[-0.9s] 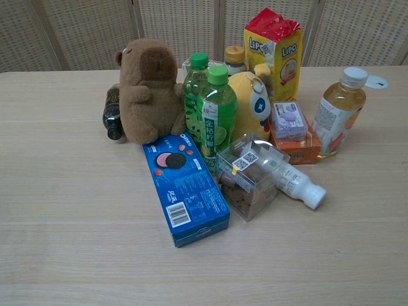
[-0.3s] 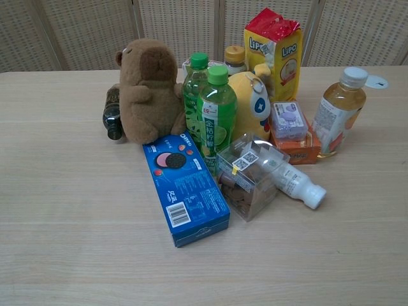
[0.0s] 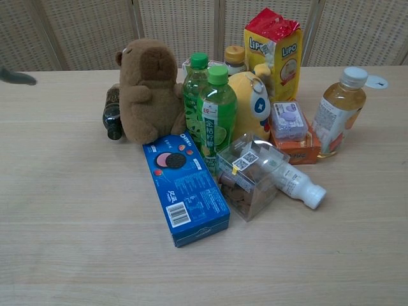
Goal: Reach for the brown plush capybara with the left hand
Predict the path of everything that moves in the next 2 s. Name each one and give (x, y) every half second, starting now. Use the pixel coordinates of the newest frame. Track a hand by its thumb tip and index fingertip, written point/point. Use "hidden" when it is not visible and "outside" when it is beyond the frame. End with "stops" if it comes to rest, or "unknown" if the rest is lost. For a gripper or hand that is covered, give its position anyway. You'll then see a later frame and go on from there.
brown plush capybara: (150, 93) (150, 93) (156, 98) (150, 84) (143, 34)
blue Oreo box: (186, 187) (186, 187) (187, 189) (196, 203) (200, 209)
left robot hand: (35, 82)/(0, 25) (129, 84)/(157, 17) (157, 92)/(175, 51) (157, 68)/(164, 31) outside

